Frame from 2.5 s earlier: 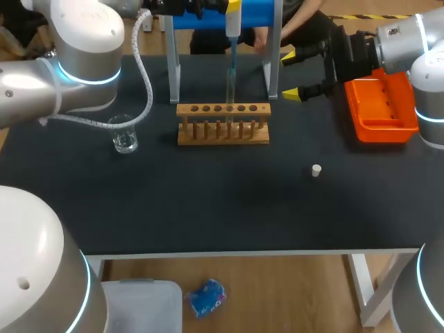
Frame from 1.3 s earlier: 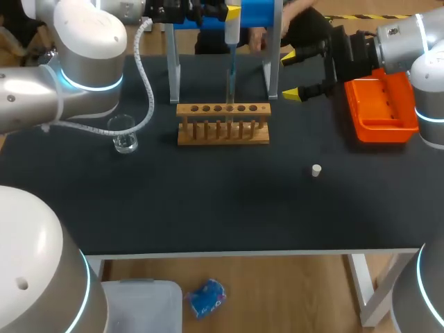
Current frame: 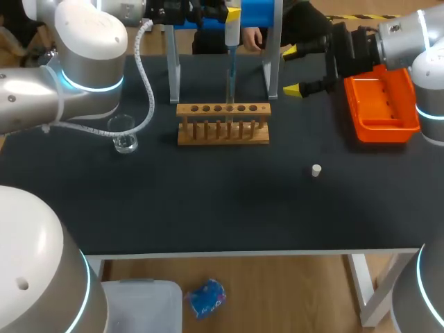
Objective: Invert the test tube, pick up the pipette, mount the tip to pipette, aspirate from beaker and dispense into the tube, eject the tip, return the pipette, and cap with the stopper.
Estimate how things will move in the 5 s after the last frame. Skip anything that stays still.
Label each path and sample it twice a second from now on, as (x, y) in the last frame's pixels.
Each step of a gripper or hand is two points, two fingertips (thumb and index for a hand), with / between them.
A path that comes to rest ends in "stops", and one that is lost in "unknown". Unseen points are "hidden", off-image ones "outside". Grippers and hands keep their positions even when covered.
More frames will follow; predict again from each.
human hand on the right: outside outside outside (283, 45)/(286, 53) (277, 46)/(279, 53) stops
robot's right gripper: (282, 91)/(280, 61) (289, 43)/(287, 12) (287, 22)/outside (283, 11)/outside outside outside outside outside outside outside outside

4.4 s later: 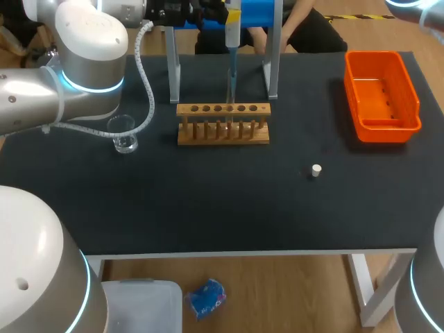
human hand on the right: (276, 46)/(277, 53) (276, 46)/(277, 53) (276, 46)/(277, 53) (276, 46)/(277, 53) (276, 46)/(277, 53) (274, 45)/(275, 53) (270, 44)/(270, 53) (262, 43)/(262, 53) (257, 43)/(258, 53) (255, 43)/(254, 53) (253, 44)/(253, 53)
robot's right gripper: outside outside outside outside outside outside (294, 55)/(294, 28) (279, 79)/(279, 53) (273, 84)/(274, 60) stops

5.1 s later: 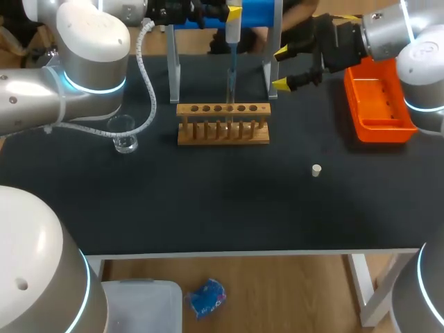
white pipette with blue tip: (234, 31) (232, 28) (233, 27) (233, 25) (233, 23) (233, 20) (233, 17) (233, 14) (234, 10) (234, 7) (234, 6)
human hand on the right: (253, 44)/(253, 53) (241, 46)/(239, 53) (239, 45)/(238, 53) (244, 46)/(243, 54) (259, 46)/(258, 54) (265, 45)/(265, 53) (267, 45)/(268, 53) (265, 45)/(266, 53) stops
robot's left gripper: (237, 3)/(241, 9) (236, 1)/(239, 7) outside/(241, 5) outside/(241, 3) outside/(240, 2) outside outside outside outside outside outside

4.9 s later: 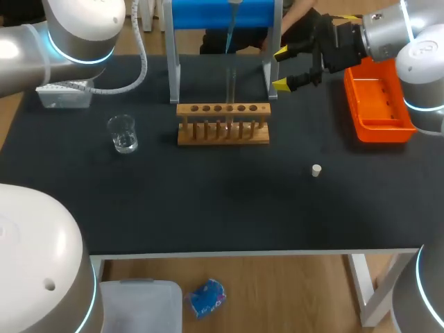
white pipette with blue tip: (234, 6) (230, 7) (224, 22) (223, 25) (240, 52) (245, 72) (247, 71) stops
robot's left gripper: outside outside outside outside/(232, 1) (247, 26)/(252, 34) (251, 53)/(255, 62) (253, 51)/(256, 60) stops
robot's right gripper: (271, 85)/(272, 61) (271, 85)/(272, 61) (271, 85)/(272, 61) (271, 85)/(272, 61) (271, 85)/(272, 61) (271, 85)/(272, 61) (271, 85)/(272, 61) (280, 86)/(278, 61) (289, 106)/(282, 77) (267, 105)/(259, 77) (240, 87)/(233, 59)

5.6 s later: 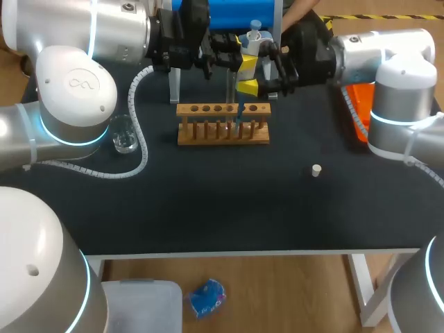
white pipette with blue tip: (248, 69) (247, 69) (247, 69) (246, 69) (253, 66) (280, 53) (304, 46) (319, 39) (346, 37) (384, 38) (416, 40)
human hand on the right: (261, 44)/(262, 53) (261, 44)/(262, 53) (261, 44)/(262, 53) (261, 44)/(262, 53) (261, 44)/(262, 53) (258, 43)/(259, 52) (257, 43)/(258, 52) (255, 43)/(257, 52) (253, 43)/(255, 52) (251, 43)/(253, 52) (256, 40)/(258, 49)
robot's left gripper: (254, 50)/(257, 59) (254, 50)/(257, 58) (254, 50)/(257, 58) (253, 48)/(256, 57) (251, 41)/(261, 68) stops
robot's right gripper: (234, 85)/(227, 58) (234, 82)/(229, 56) (231, 85)/(230, 59) (229, 79)/(229, 70) (233, 80)/(232, 72) (262, 68)/(260, 60) (292, 61)/(290, 53) (294, 60)/(291, 52) (339, 46)/(337, 39) (370, 45)/(369, 37) (400, 49)/(400, 42)

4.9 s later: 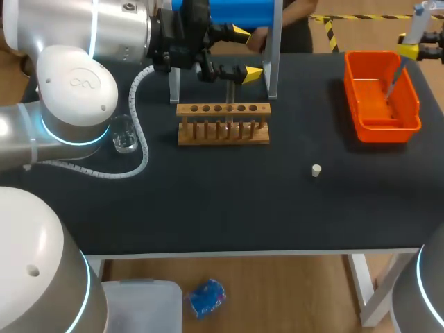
white pipette with blue tip: (413, 38) (426, 45) (418, 40) stops
human hand on the right: (249, 43)/(251, 51) (283, 28)/(285, 37) outside (259, 44)/(255, 52) (268, 46)/(267, 53) (271, 46)/(273, 53) stops
robot's left gripper: (250, 39)/(261, 70) (250, 39)/(261, 70) (250, 39)/(261, 70) (250, 39)/(261, 70) (256, 30)/(268, 62) outside/(294, 31) outside/(345, 20) outside/(353, 21) outside/(383, 14) outside/(405, 12) outside/(405, 12)
robot's right gripper: (396, 47)/(395, 40) (408, 54)/(408, 47) (401, 50)/(401, 43) stops

